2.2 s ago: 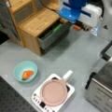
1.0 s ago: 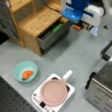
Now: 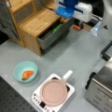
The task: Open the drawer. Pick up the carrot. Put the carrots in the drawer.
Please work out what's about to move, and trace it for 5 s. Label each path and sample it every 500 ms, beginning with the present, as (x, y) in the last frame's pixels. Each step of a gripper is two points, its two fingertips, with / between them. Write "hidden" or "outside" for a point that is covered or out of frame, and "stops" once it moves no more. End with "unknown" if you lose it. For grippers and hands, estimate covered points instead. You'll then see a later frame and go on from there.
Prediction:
gray fabric drawer: (54, 32) (54, 32) (54, 32) (54, 32) (54, 32) (54, 32) (54, 32) (54, 32) (56, 33) (57, 33) (59, 34)
green toy vegetable: (57, 28) (57, 28) (57, 28) (57, 28) (57, 28) (57, 28) (57, 28) (58, 29) (60, 30) (62, 32) (64, 33)
gripper: (67, 19)/(79, 24) (63, 20)/(75, 26) (60, 22)/(72, 28) (59, 23)/(70, 29) (59, 25)/(70, 31) (58, 27)/(69, 33) (58, 30)/(69, 36) (58, 31)/(69, 37) (62, 34)/(73, 39) (64, 35)/(76, 41) (67, 36)/(79, 43)

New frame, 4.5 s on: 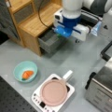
gray fabric drawer: (57, 33) (59, 34) (60, 35) stops
green toy vegetable: (62, 32) (64, 33) (66, 34) (67, 35) (67, 35) (67, 35) (67, 35) (67, 35) hidden hidden hidden
gripper: (64, 35)/(76, 41) (67, 36)/(79, 43) (68, 37)/(80, 43) (69, 38)/(81, 44) (69, 38)/(81, 44) (69, 37)/(81, 44) (66, 34)/(78, 41) (64, 33)/(76, 40) (56, 35)/(68, 42) (45, 38)/(56, 47) (40, 42)/(51, 50)

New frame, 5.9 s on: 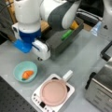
gripper: (29, 51)/(39, 59) (28, 56)/(38, 64) (25, 60)/(34, 69) (23, 63)/(33, 71) (22, 64)/(32, 72) (21, 63)/(31, 71) (20, 64)/(30, 72) (20, 65)/(30, 73) (20, 65)/(30, 73) (20, 65)/(30, 73) (21, 66)/(31, 74)

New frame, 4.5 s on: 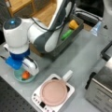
orange toy carrot: (27, 75) (27, 75) (27, 75) (27, 75) (27, 75) (26, 75) (26, 75) (26, 74) (26, 73) (25, 71) (25, 70)
gripper: (20, 65)/(30, 73) (21, 66)/(31, 74) (21, 68)/(31, 76) (21, 69)/(30, 78) (21, 70)/(30, 78) (23, 73)/(30, 79) (24, 74)/(28, 78) (24, 74)/(28, 78) (23, 72)/(27, 75) (23, 71)/(27, 74) (23, 69)/(28, 73)

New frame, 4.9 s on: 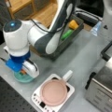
orange toy carrot: (25, 70) (27, 68) (30, 66) (32, 63) (36, 58) (42, 53) (48, 47) (54, 40) (56, 36) (55, 32) (53, 32)
gripper: (23, 69)/(27, 73) (25, 67)/(29, 71) (28, 65)/(33, 69) (29, 61)/(34, 65) (33, 59)/(38, 62) (40, 52)/(45, 56) (45, 47)/(51, 50) (51, 40)/(57, 43) (53, 36)/(58, 38) (50, 32)/(57, 34) (48, 32)/(55, 33)

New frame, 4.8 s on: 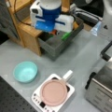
orange toy carrot: (54, 31) (52, 32) (51, 32) (50, 32) (49, 33) (49, 35) (50, 35) (51, 35) (52, 34) (54, 32) (54, 31)
gripper: (49, 32)/(56, 34) (47, 32)/(54, 33) (47, 34)/(54, 33) (47, 34)/(53, 32) (47, 36)/(53, 33) (46, 39)/(52, 35) (47, 39)/(52, 35) (49, 39)/(53, 35) (51, 38)/(56, 34) (53, 36)/(57, 32) (52, 34)/(57, 31)

